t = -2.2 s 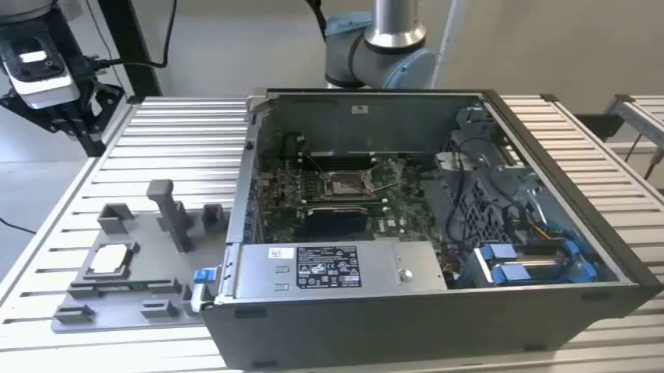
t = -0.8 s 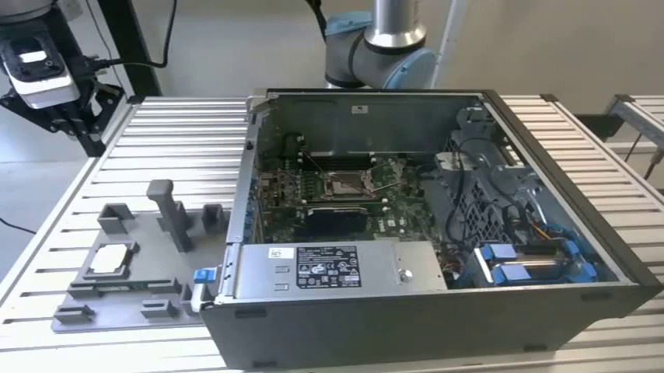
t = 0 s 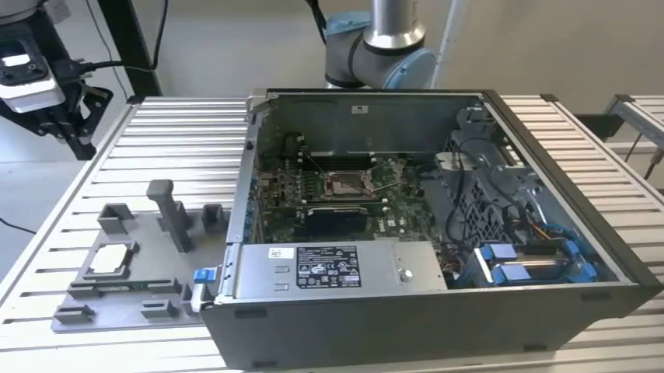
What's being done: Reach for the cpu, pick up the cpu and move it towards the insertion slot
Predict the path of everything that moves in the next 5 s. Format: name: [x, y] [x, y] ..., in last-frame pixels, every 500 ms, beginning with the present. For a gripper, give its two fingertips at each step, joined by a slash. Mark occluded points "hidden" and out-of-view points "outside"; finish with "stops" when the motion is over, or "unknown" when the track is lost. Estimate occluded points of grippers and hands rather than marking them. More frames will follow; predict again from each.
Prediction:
black two-finger gripper: [82, 159]/[91, 156] [80, 163]/[89, 160] [77, 167]/[87, 164] [75, 171]/[84, 169] [74, 173]/[83, 171] [74, 173]/[83, 171] [66, 173]/[89, 171] [59, 173]/[95, 171] [54, 173]/[98, 170] [50, 172]/[100, 170] [49, 173]/[102, 171]

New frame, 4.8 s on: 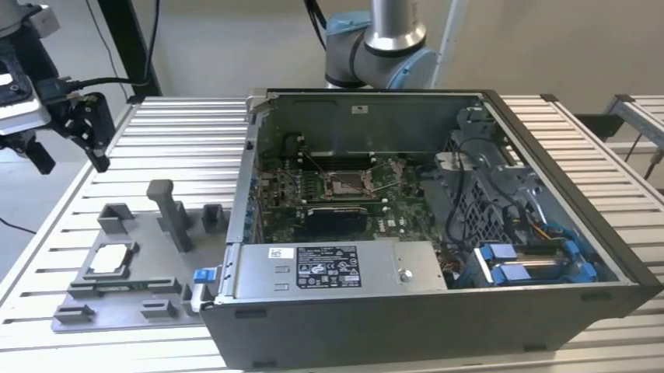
black two-finger gripper: [48, 172]/[102, 170] [50, 176]/[103, 174] [53, 180]/[105, 178] [56, 185]/[107, 183] [60, 190]/[109, 187] [62, 194]/[112, 192] [65, 200]/[114, 198] [67, 206]/[116, 204] [69, 210]/[118, 208] [72, 213]/[120, 211] [74, 218]/[122, 216]

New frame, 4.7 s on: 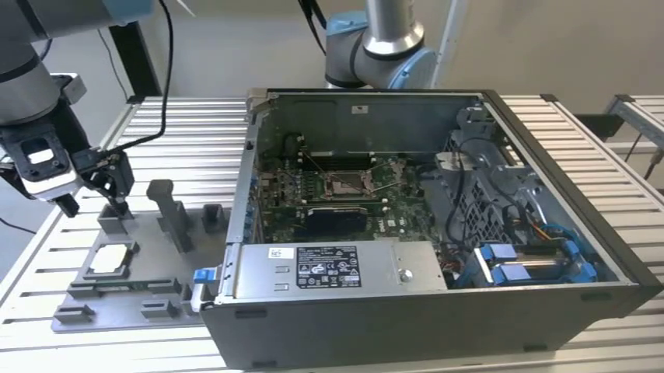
black two-finger gripper: [73, 216]/[121, 213] [75, 220]/[123, 218] [76, 224]/[123, 222] [77, 229]/[123, 227] [75, 234]/[122, 232] [74, 239]/[121, 237] [73, 243]/[119, 241] [75, 247]/[121, 245] [77, 251]/[122, 249] [80, 254]/[124, 252] [81, 258]/[126, 256]

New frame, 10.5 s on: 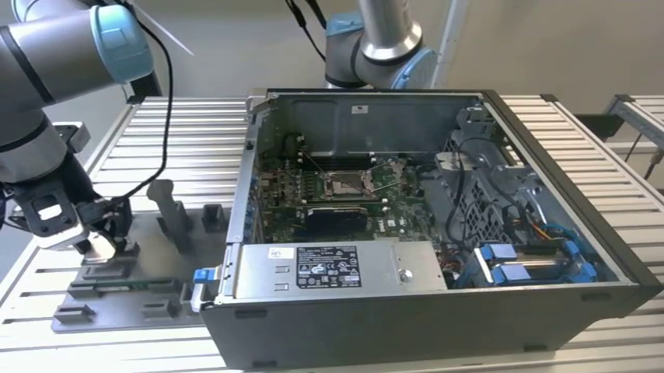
silver square CPU: [101, 249] [97, 245] [93, 240] [87, 232] [80, 224] [73, 214] [65, 205] [58, 195] [50, 185] [44, 176] [39, 168]
black two-finger gripper: [85, 252]/[117, 250] [81, 248]/[115, 246] [78, 243]/[112, 241] [72, 235]/[107, 234] [65, 227]/[101, 226] [57, 217]/[95, 216] [49, 207]/[88, 205] [41, 197]/[81, 195] [33, 186]/[74, 184] [27, 178]/[69, 176] [21, 169]/[65, 167]

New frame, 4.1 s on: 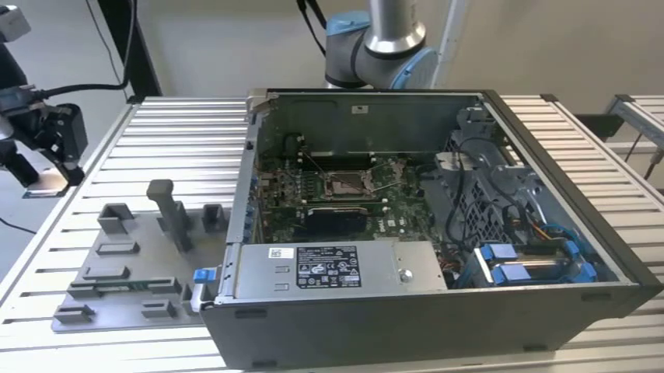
silver square CPU: [49, 183] [43, 175] [38, 166] [32, 157] [34, 152] [50, 152] [74, 150] [95, 150] [116, 149] [136, 147] [157, 146]
black two-finger gripper: [31, 184]/[73, 182] [25, 176]/[68, 174] [20, 167]/[64, 166] [14, 159]/[60, 157] [15, 153]/[62, 152] [32, 153]/[78, 152] [56, 151]/[101, 150] [77, 151]/[121, 150] [98, 150]/[142, 149] [119, 149]/[161, 148] [139, 148]/[181, 147]

